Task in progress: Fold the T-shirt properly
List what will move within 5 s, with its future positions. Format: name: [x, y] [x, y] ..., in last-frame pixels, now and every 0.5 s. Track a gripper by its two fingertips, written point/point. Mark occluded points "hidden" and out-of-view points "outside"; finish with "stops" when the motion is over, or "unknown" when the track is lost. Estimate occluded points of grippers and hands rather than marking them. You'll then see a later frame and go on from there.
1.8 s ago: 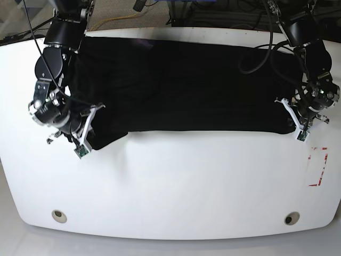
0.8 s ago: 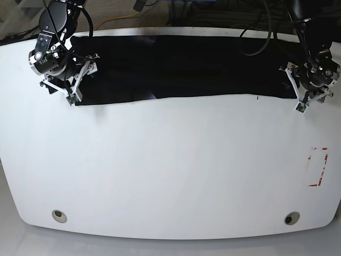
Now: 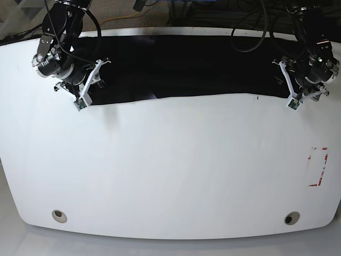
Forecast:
black T-shirt with sun print: [184, 68] [184, 80] [184, 90] [184, 90] [184, 91] [183, 91] [180, 90] [186, 88] [184, 86] stops
robot's left gripper: [296, 97]/[278, 86] [289, 104]/[275, 96] [301, 133]/[286, 125] [298, 139]/[282, 134] [282, 131]/[277, 130] [285, 134]/[284, 134] [290, 108]/[282, 103] [321, 113]/[304, 108] [306, 86]/[291, 83] [303, 85]/[288, 83] [296, 88]/[291, 88]
robot's right gripper: [104, 85]/[95, 89] [109, 93]/[100, 95] [110, 96]/[101, 98] [110, 97]/[101, 99] [110, 96]/[101, 99] [110, 97]/[102, 99] [111, 97]/[102, 99] [112, 99]/[104, 101] stops

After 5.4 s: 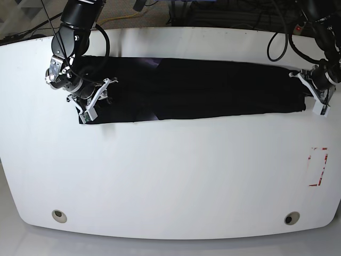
black T-shirt with sun print: [184, 89] [171, 91] [160, 92] [157, 93] [155, 92] [154, 91] [153, 91] [150, 93] [135, 99] [138, 107] [155, 109]
robot's left gripper: [294, 99]/[292, 99] [236, 115]/[234, 113] [196, 111]/[194, 109] [181, 119]/[169, 103] [217, 133]/[204, 117] [234, 106]/[225, 97] [230, 101]/[221, 93] [224, 98]/[215, 91] [196, 100]/[187, 94] [191, 105]/[183, 99] [191, 105]/[183, 99]
robot's right gripper: [112, 99]/[104, 101] [113, 99]/[104, 101] [115, 100]/[107, 102] [118, 100]/[110, 102] [116, 102]/[107, 104] [93, 114]/[71, 113] [90, 93]/[71, 89] [107, 94]/[99, 92] [84, 104]/[82, 105] [111, 115]/[109, 116] [154, 122]/[152, 123]

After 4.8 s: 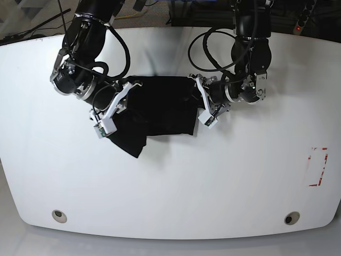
black T-shirt with sun print: [152, 109] [159, 109] [163, 111] [168, 114] [173, 115] [173, 113] [173, 113] [172, 113] [172, 112] [177, 116] [178, 116]
robot's left gripper: [191, 105]/[183, 99] [191, 105]/[183, 99] [193, 107]/[185, 101] [205, 116]/[196, 109] [271, 123]/[261, 117] [301, 127]/[290, 122] [246, 121]/[237, 112] [195, 116]/[187, 106] [204, 116]/[196, 109] [221, 132]/[214, 123] [219, 116]/[212, 105]
robot's right gripper: [143, 121]/[141, 122] [179, 117]/[160, 126] [201, 115]/[177, 129] [201, 108]/[178, 127] [207, 94]/[186, 115] [208, 95]/[186, 116] [164, 118]/[151, 124] [148, 147]/[140, 149] [138, 134]/[132, 135] [133, 144]/[126, 147] [131, 137]/[124, 140]

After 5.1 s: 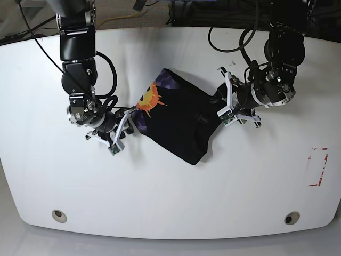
black T-shirt with sun print: [178, 116] [198, 111] [210, 112] [225, 113] [265, 109] [305, 106] [328, 101] [337, 95] stops
robot's left gripper: [219, 115]/[211, 105] [209, 124]/[194, 112] [214, 130]/[193, 122] [234, 131]/[213, 125] [238, 117]/[219, 111] [301, 113]/[284, 108] outside/[332, 96] outside/[333, 136] [280, 146]/[259, 139] [249, 86]/[227, 78] [254, 21]/[232, 16]
robot's right gripper: [132, 131]/[125, 134] [161, 98]/[154, 103] [193, 85]/[186, 91] [164, 97]/[157, 101] [160, 96]/[153, 100] [155, 99]/[148, 103] [154, 100]/[147, 104] [150, 112]/[143, 116] [115, 127]/[107, 130] [98, 87]/[89, 88] [100, 26]/[92, 28]

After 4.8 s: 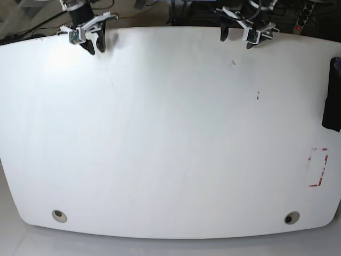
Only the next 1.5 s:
robot's left gripper: [249, 42]/[227, 35] outside outside outside
robot's right gripper: [100, 49]/[92, 51] outside outside outside

